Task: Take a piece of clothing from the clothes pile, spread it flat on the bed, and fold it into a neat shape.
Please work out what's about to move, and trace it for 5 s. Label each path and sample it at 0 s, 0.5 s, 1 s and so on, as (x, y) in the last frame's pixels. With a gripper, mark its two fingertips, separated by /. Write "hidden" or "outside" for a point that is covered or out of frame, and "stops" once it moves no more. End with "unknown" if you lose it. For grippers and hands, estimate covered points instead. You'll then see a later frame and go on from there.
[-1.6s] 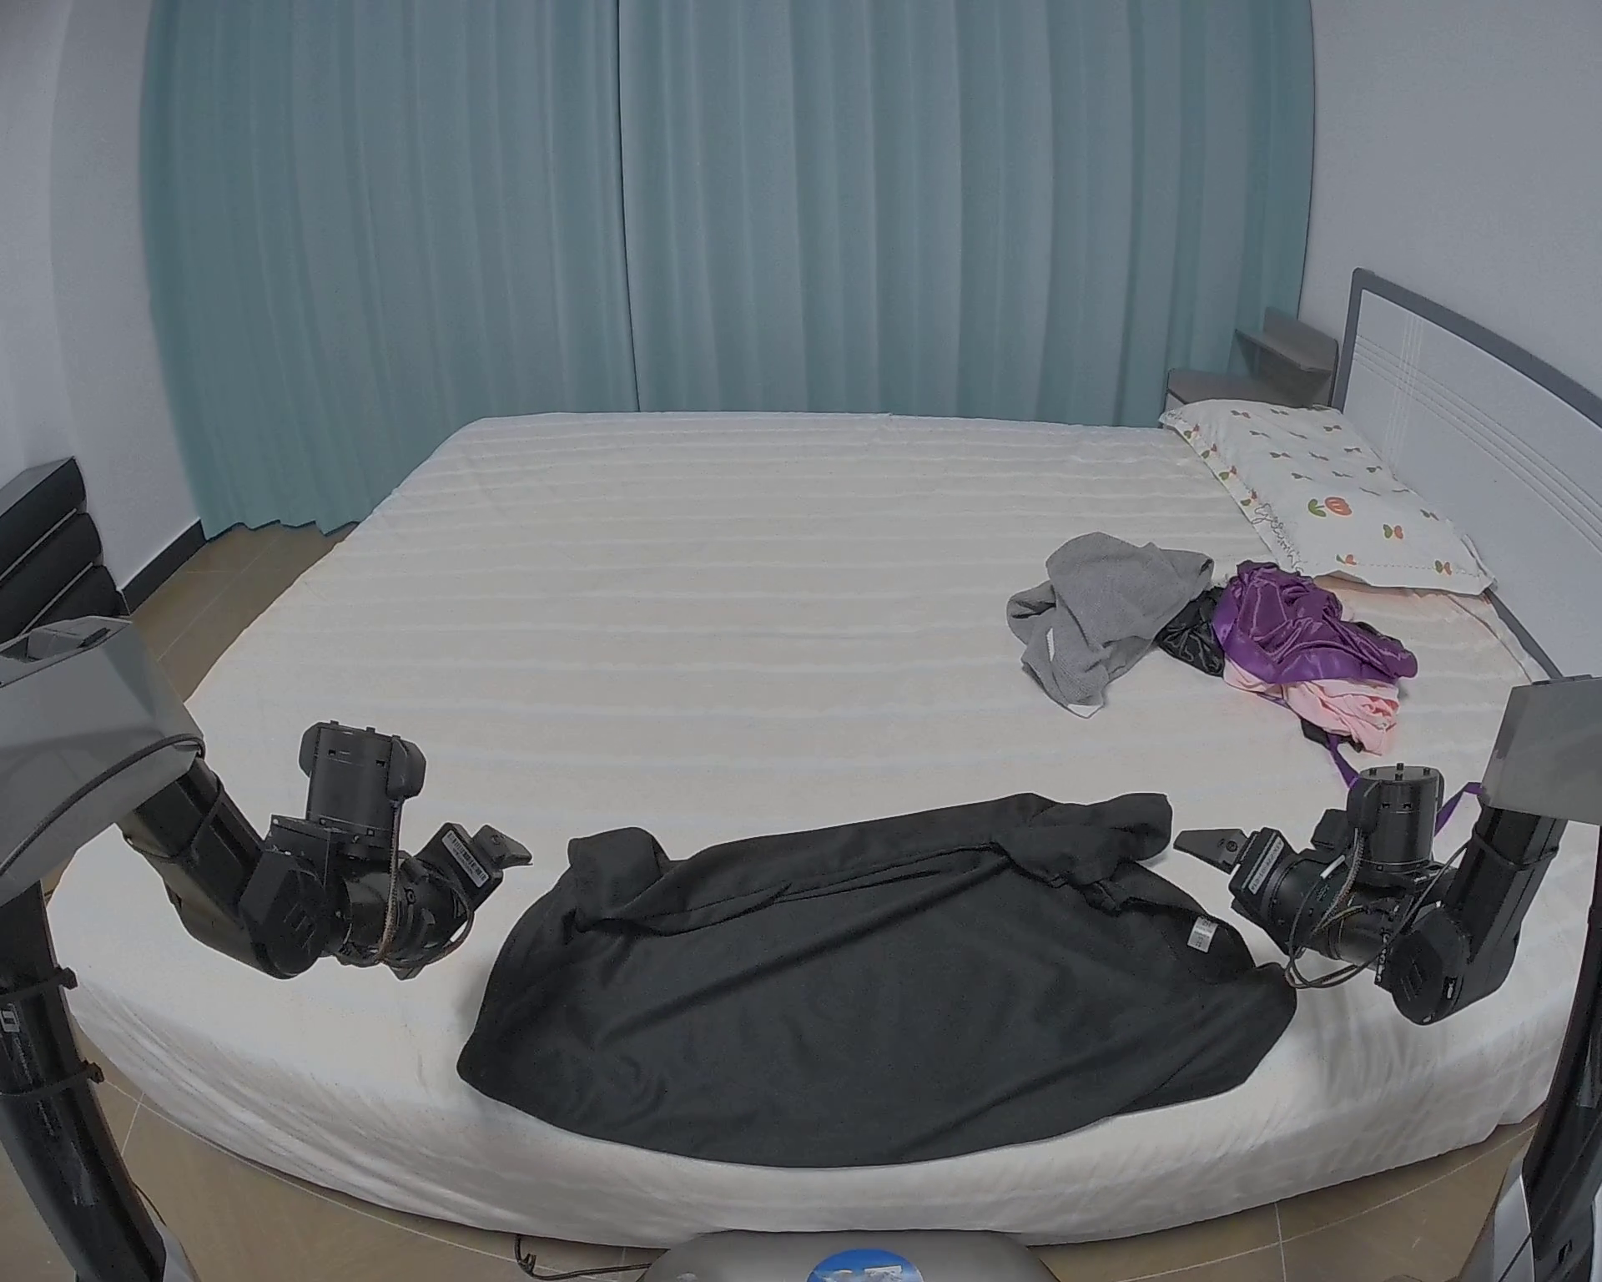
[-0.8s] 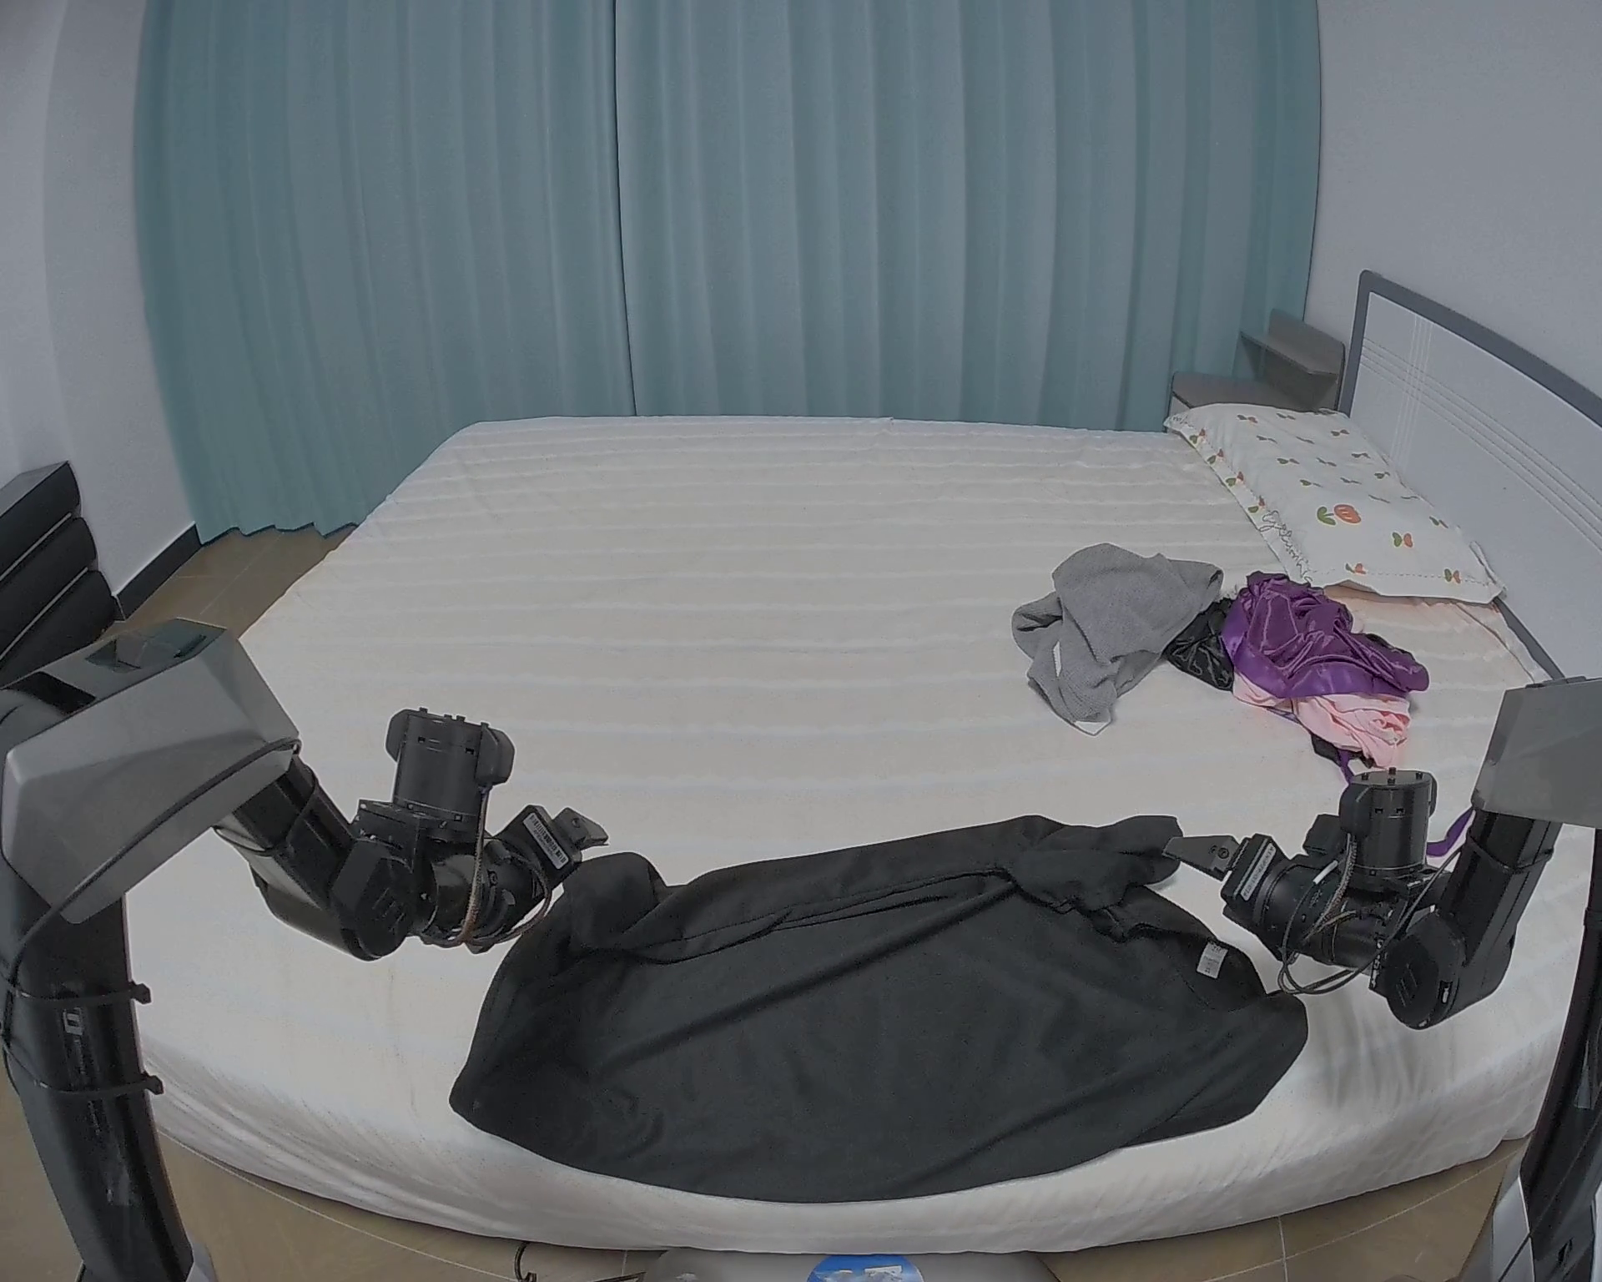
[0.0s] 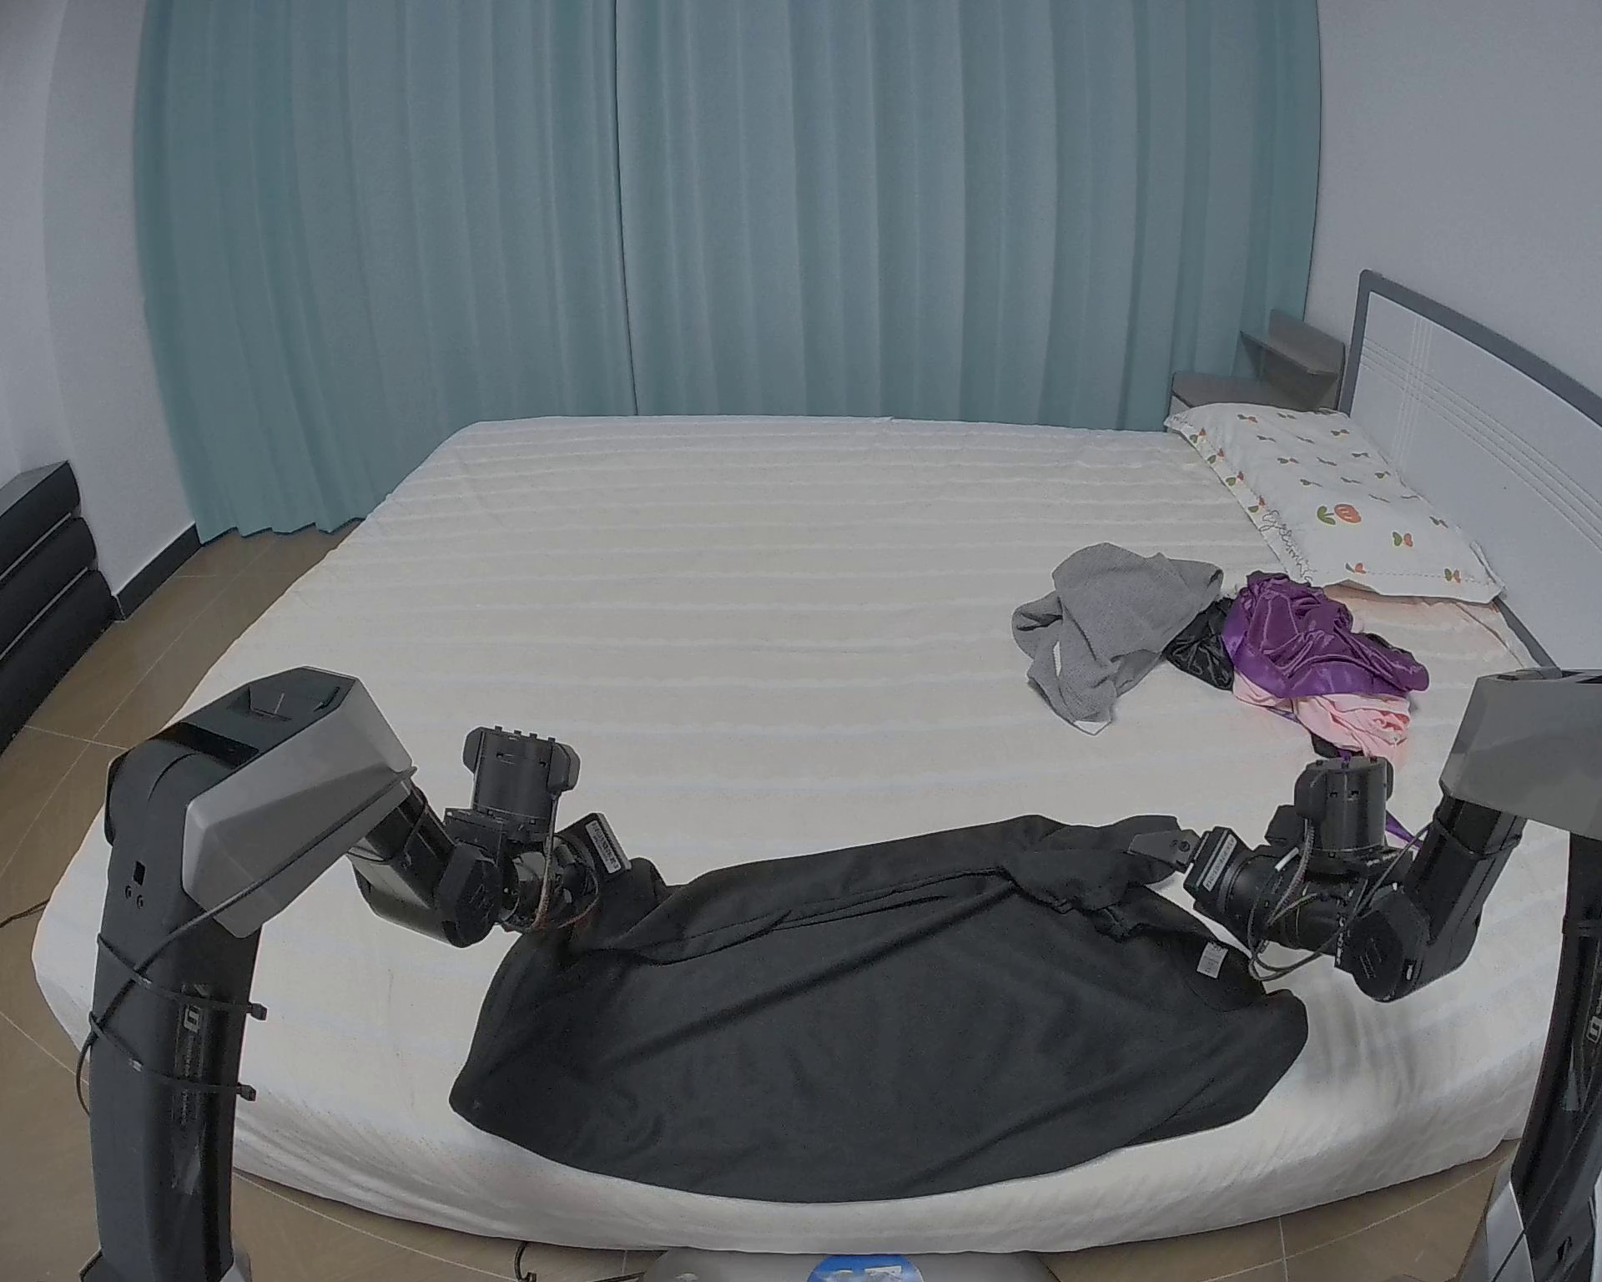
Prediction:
black T-shirt: (874, 1017) (869, 1009) (867, 994) (878, 967) (876, 979) (873, 977) (872, 968) (874, 948) (877, 932) stops
robot's left gripper: (580, 875)/(611, 857) (554, 837)/(560, 834) (521, 800)/(526, 796) (506, 793)/(511, 790) (514, 808)/(519, 805) (513, 813)/(518, 810) (507, 785)/(511, 781) (506, 765)/(510, 762) (496, 772)/(542, 730) (462, 832)/(535, 768) (456, 921)/(531, 845)
robot's right gripper: (1135, 848)/(1196, 905) (1090, 825)/(1163, 868) (1105, 786)/(1110, 789) (1100, 673)/(1106, 677) (1054, 756)/(1129, 787) (1068, 820)/(1098, 823) (1140, 766)/(1145, 767) (1156, 742)/(1161, 744) (1125, 742)/(1171, 771) (1153, 755)/(1216, 804) (1215, 818)/(1267, 883)

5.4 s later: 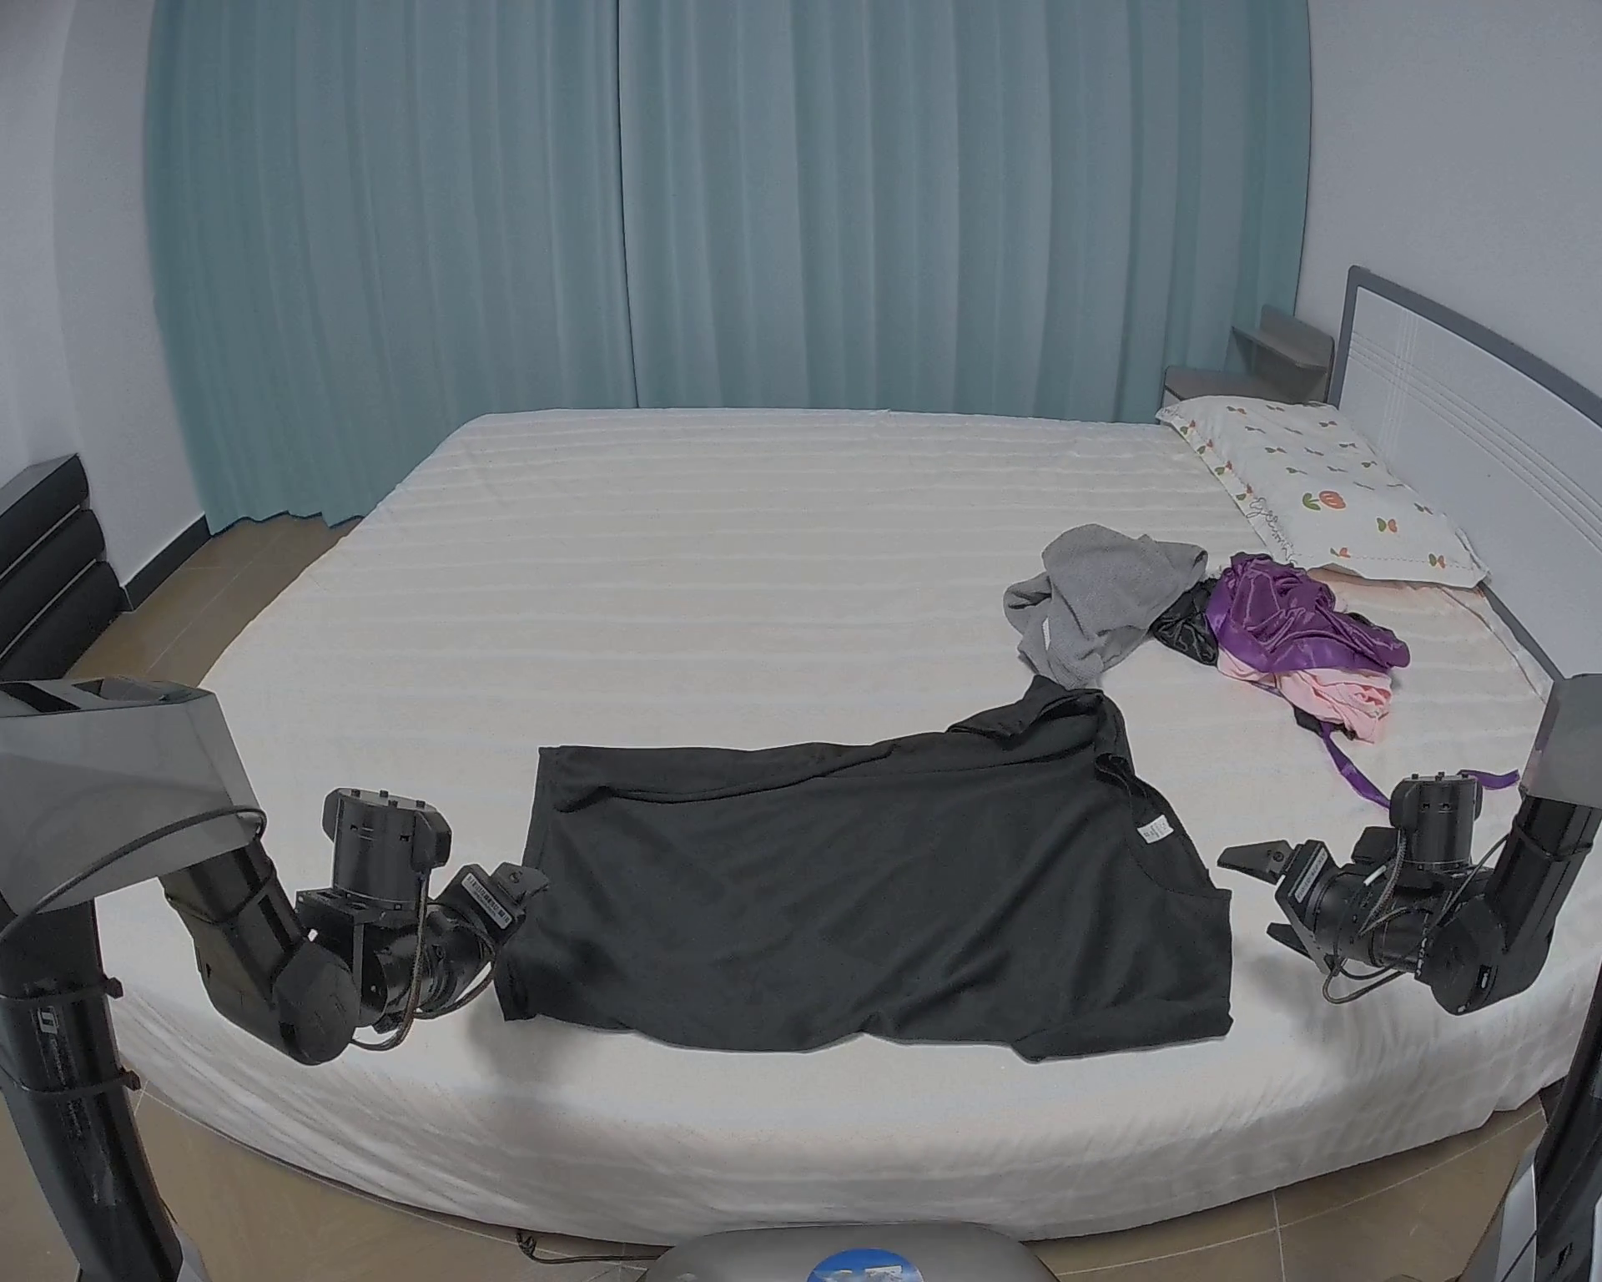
black T-shirt: (881, 889) (881, 866) (851, 874) (851, 876) (851, 876) (851, 876) (851, 876) (852, 874) (851, 862) (844, 842) (834, 836)
robot's left gripper: (468, 966)/(539, 886) (477, 984)/(545, 902) (475, 990)/(547, 912) (455, 985)/(542, 945) (463, 985)/(554, 970) (492, 985)/(501, 984) (467, 970)/(472, 969) (462, 956)/(467, 955) (454, 902)/(458, 900) (461, 887)/(465, 885) (484, 904)/(489, 901)
robot's right gripper: (1224, 860)/(1272, 928) (1209, 892)/(1259, 958) (1202, 897)/(1252, 960) (1188, 913)/(1241, 973) (1180, 920)/(1233, 979) (1174, 924)/(1228, 982) (1132, 939)/(1196, 989) (1138, 951)/(1196, 979) (1155, 884)/(1159, 886) (1140, 794)/(1144, 797) (1084, 777)/(1147, 821)

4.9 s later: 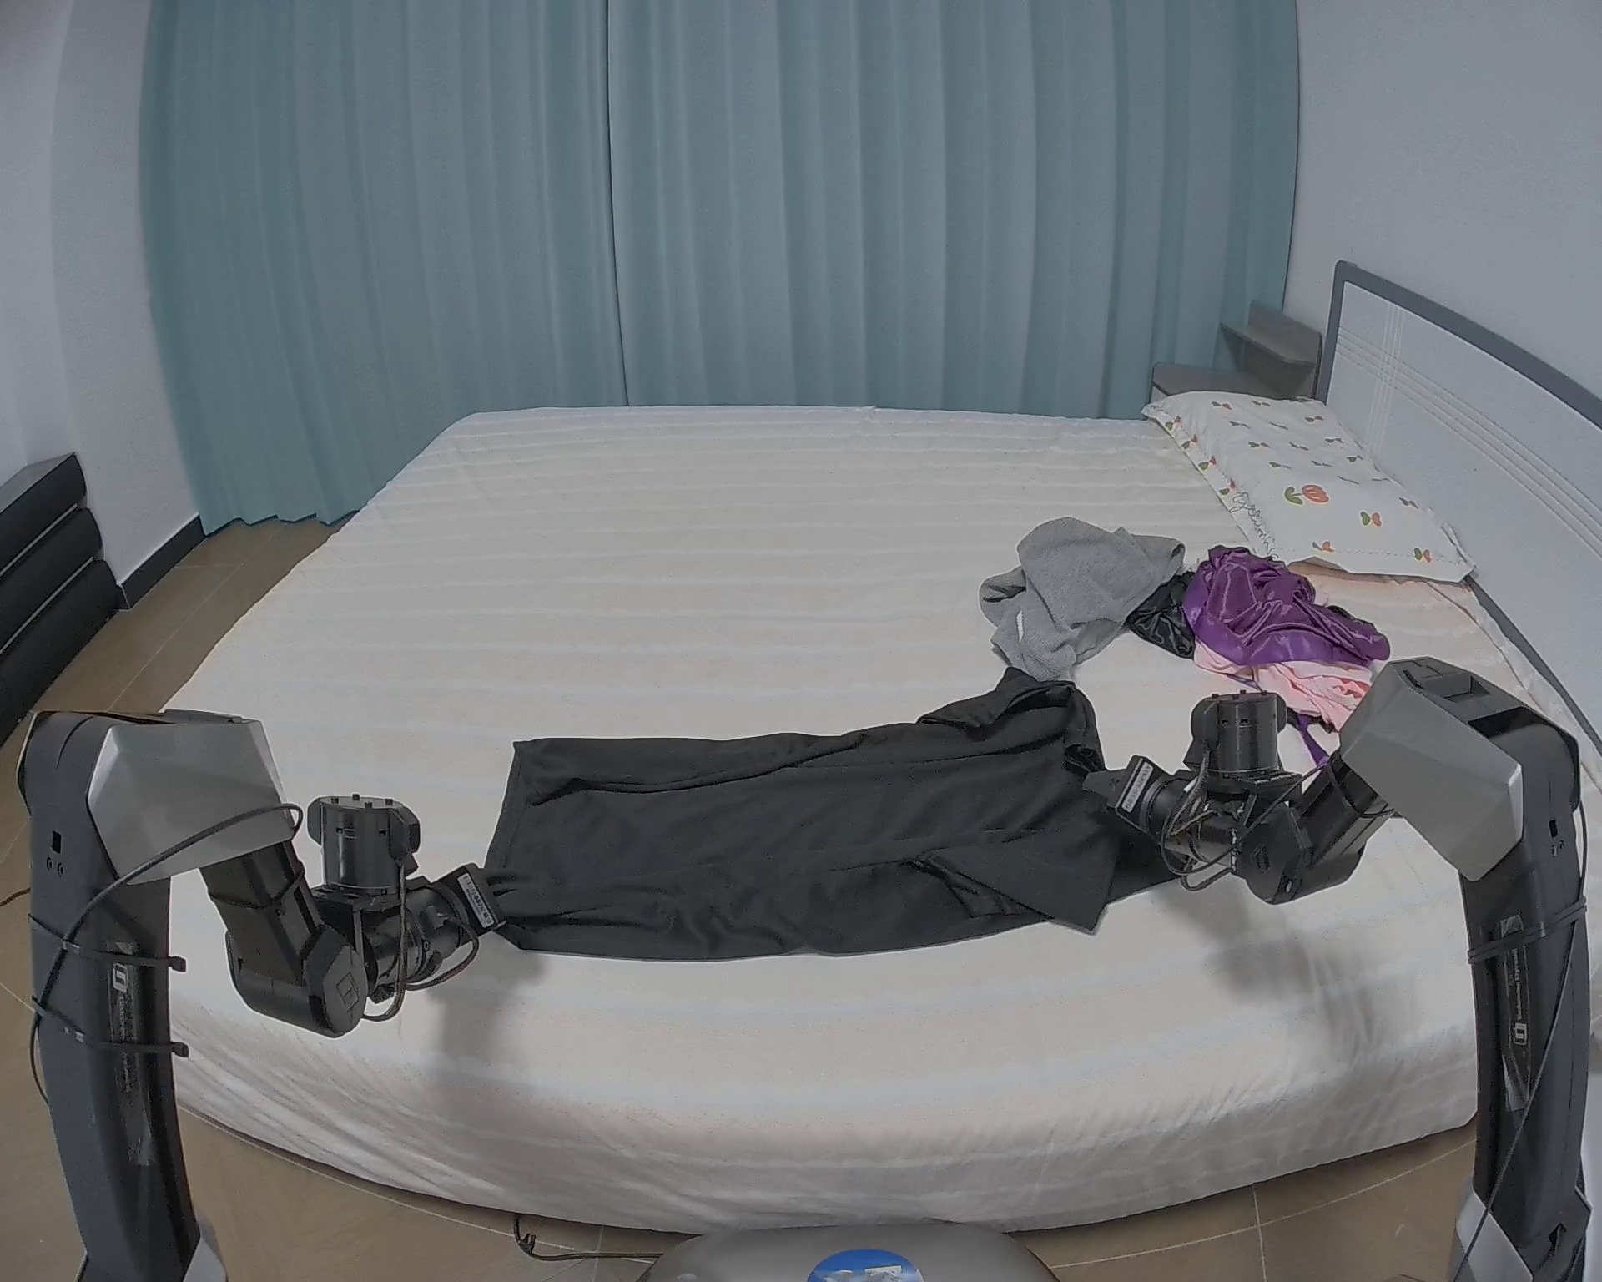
black T-shirt: (834, 836) (834, 836) (834, 836) (837, 838) (846, 843) (869, 858) (880, 881) (879, 906) stops
robot's left gripper: (481, 902)/(486, 899) (487, 905)/(491, 903) (487, 909)/(492, 907) (485, 913)/(489, 910) (474, 912)/(479, 909) (456, 920)/(461, 918) (439, 987)/(444, 985) (453, 1007)/(458, 1006) stops
robot's right gripper: (1093, 784)/(1138, 816) (1068, 817)/(1136, 863) (1036, 840)/(1104, 879) (1091, 880)/(1095, 882) (1149, 895)/(1153, 897) (1239, 925)/(1242, 928) (1278, 976)/(1282, 978) (1245, 997)/(1254, 1000) (1162, 968)/(1233, 990) (1154, 1022)/(1228, 1039) (1172, 1015)/(1176, 1016)

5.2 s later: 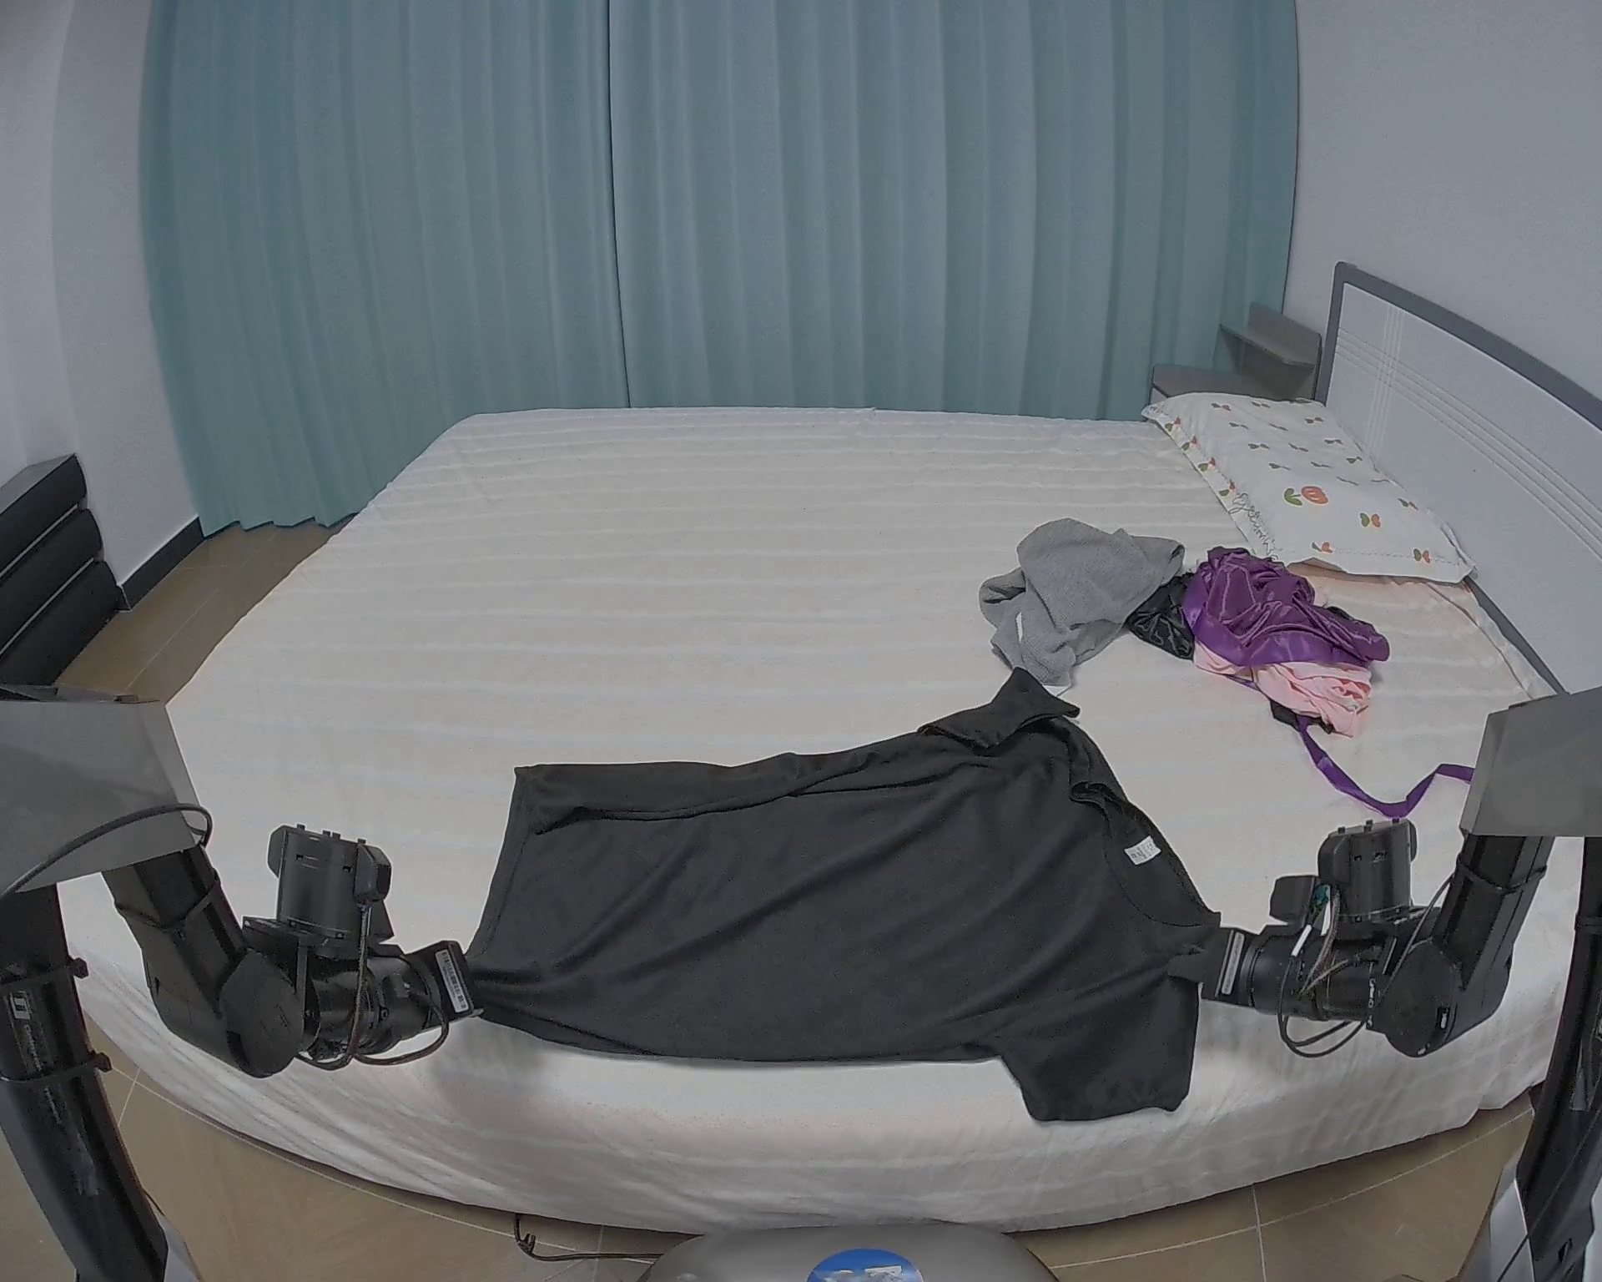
robot's left gripper: (463, 994)/(468, 992) (471, 972)/(476, 970) (472, 976)/(477, 973) (472, 978)/(477, 975) (465, 976)/(470, 974) (455, 1000)/(461, 998) (455, 1002)/(461, 1000) (448, 998)/(454, 997) (427, 983)/(432, 982) (429, 1001)/(447, 996) (393, 986)/(486, 955)
robot's right gripper: (1175, 968)/(1179, 969) (1139, 907)/(1166, 917) (1127, 954)/(1198, 976) (1115, 992)/(1168, 1000) (1185, 1035)/(1189, 1036) (1209, 1122)/(1213, 1121) (1164, 1082)/(1235, 1084) (1172, 986)/(1221, 998) (1212, 1037)/(1216, 1038) (1200, 1040)/(1225, 1047) (1191, 963)/(1248, 1013)

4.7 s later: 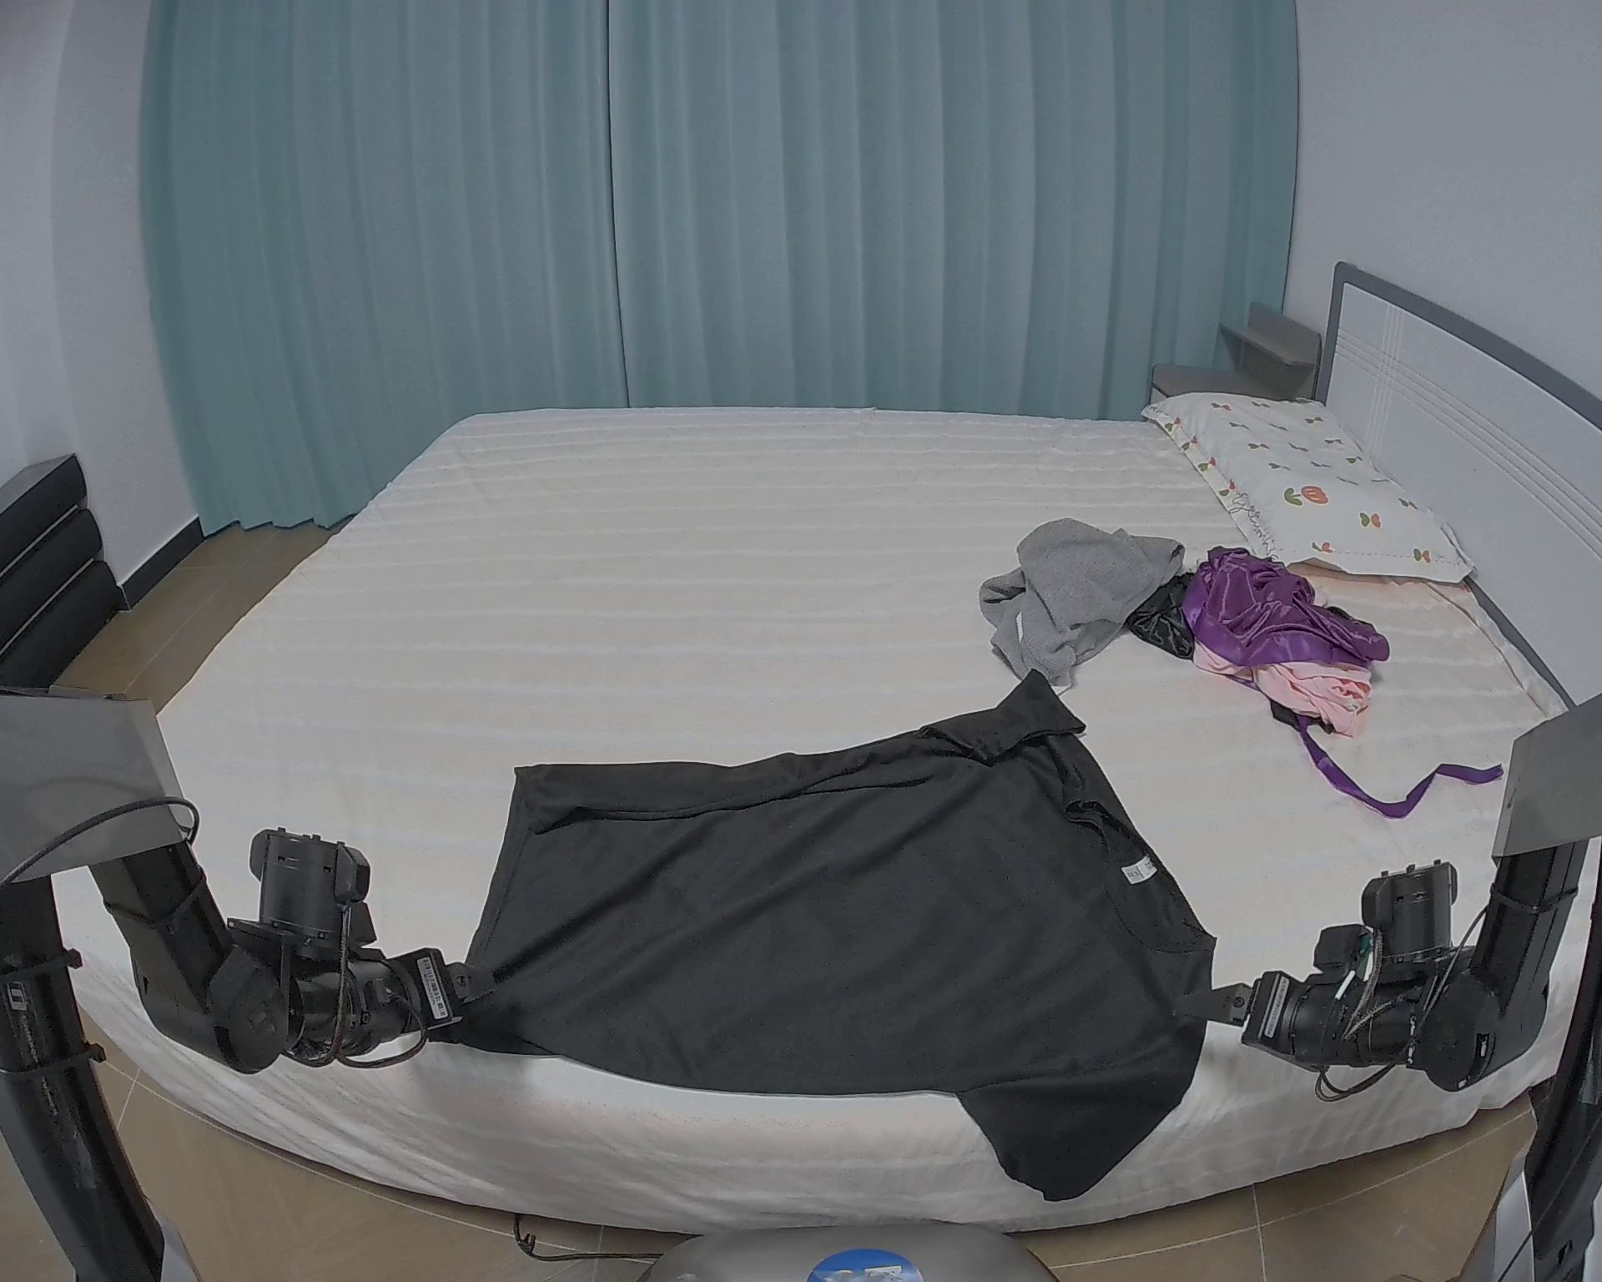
black T-shirt: (871, 932) (884, 938) (896, 945) (909, 952) (906, 980) (906, 981) (906, 981) (904, 977) (896, 964) stops
robot's left gripper: (402, 1009)/(487, 985) (394, 977)/(484, 937) (399, 974)/(488, 932) (428, 973)/(514, 920) (460, 918)/(537, 852) (529, 867)/(605, 808) (567, 867)/(645, 814) (577, 797)/(581, 794) (567, 749)/(571, 746) (558, 736)/(562, 732) (553, 747)/(557, 743)
robot's right gripper: (1180, 1007)/(1246, 1037) (1194, 953)/(1247, 1008) (1192, 954)/(1246, 1009) (1189, 951)/(1242, 1006) (1180, 949)/(1233, 1002) (1170, 960)/(1224, 1012) (1165, 966)/(1219, 1019) (1164, 967)/(1218, 1019) (1136, 868)/(1196, 920) (1083, 749)/(1148, 805) (1076, 734)/(1145, 775)

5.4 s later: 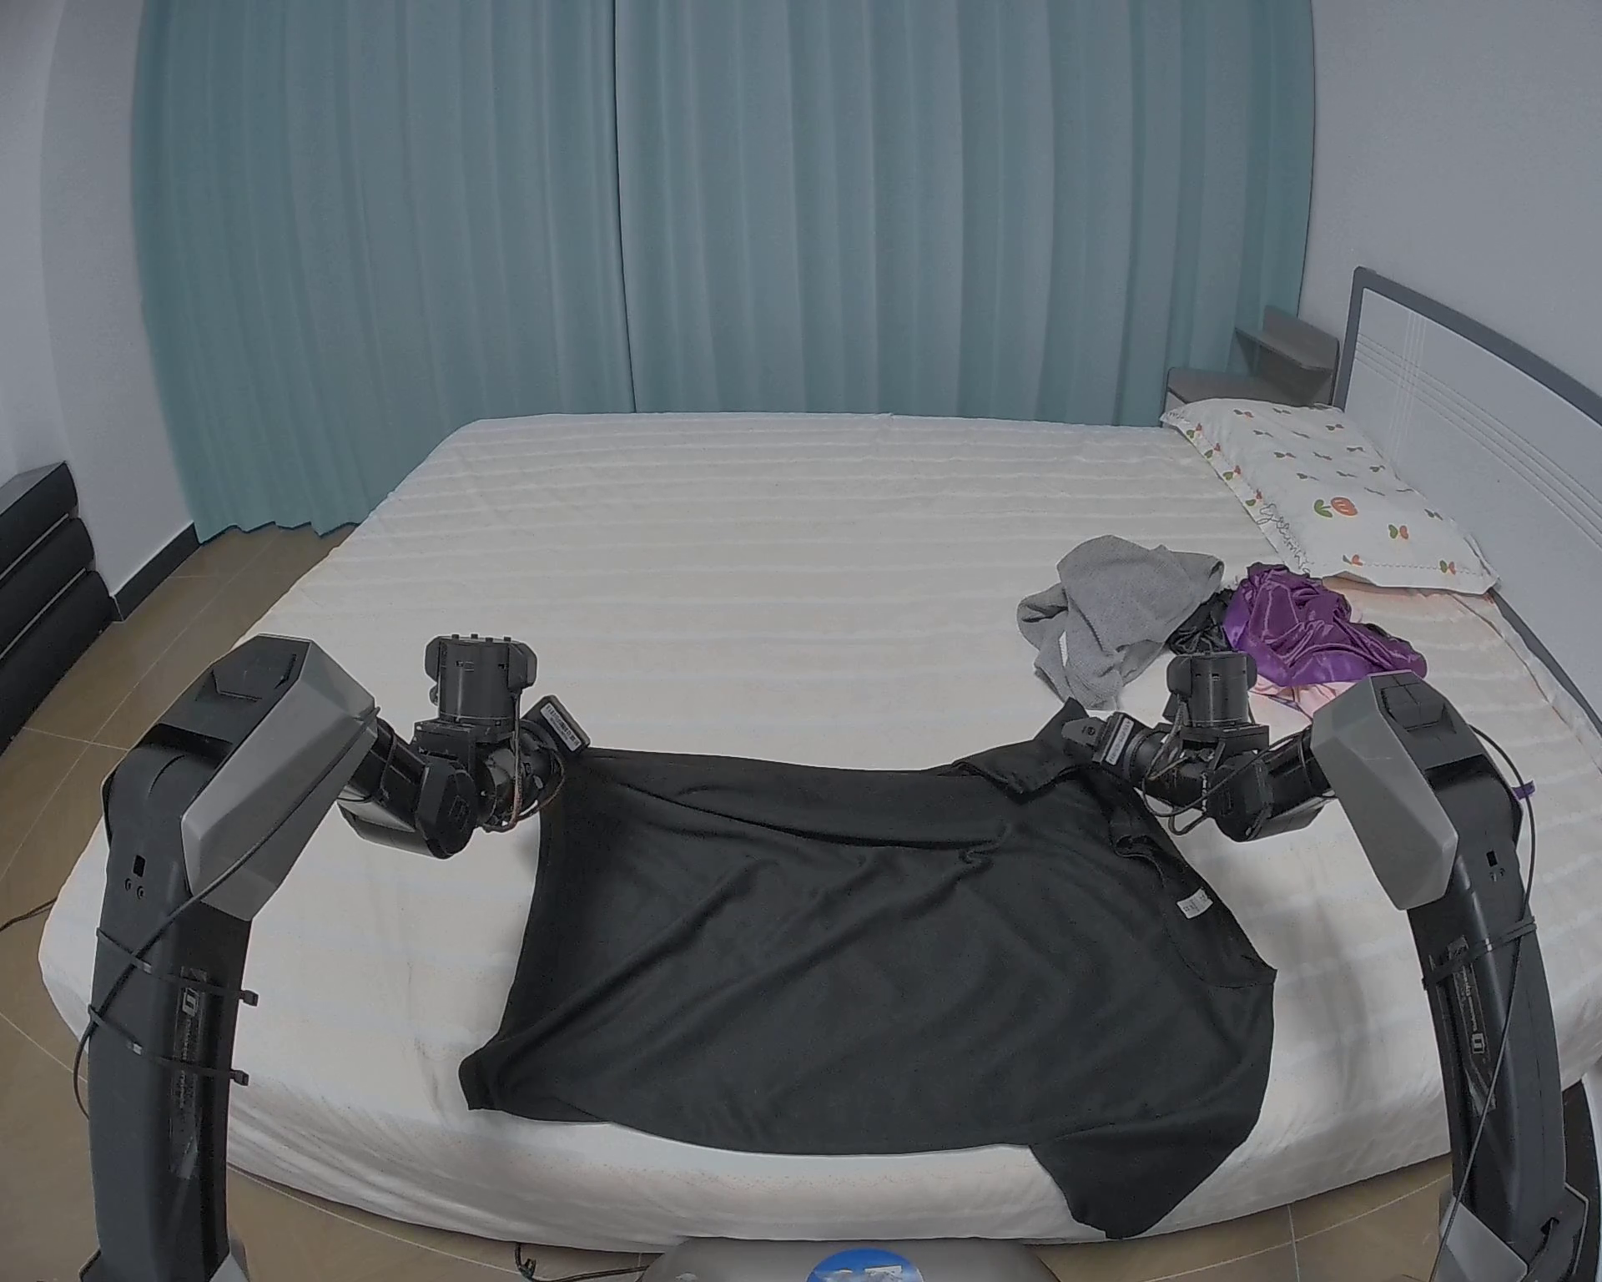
black T-shirt: (896, 961) (896, 961) (896, 961) (896, 961) (896, 961) (899, 959) (899, 959) (893, 949) (879, 924) (876, 919) (871, 911)
robot's left gripper: (550, 750)/(554, 746) (548, 750)/(552, 746) (548, 750)/(552, 746) (548, 751)/(552, 747) (547, 751)/(551, 748) (544, 751)/(548, 747) (545, 750)/(549, 747) (540, 747)/(544, 743) (503, 716)/(507, 713) (508, 714)/(512, 711) (517, 707)/(521, 703)
robot's right gripper: (1075, 733)/(1143, 773) (1094, 759)/(1157, 799) (1091, 768)/(1158, 796) (1031, 766)/(1102, 803) (1049, 783)/(1119, 820) (1133, 740)/(1197, 779) (1114, 751)/(1181, 781) (1145, 746)/(1149, 748) (1171, 706)/(1174, 709) (1167, 693)/(1170, 695) (1157, 684)/(1160, 686)

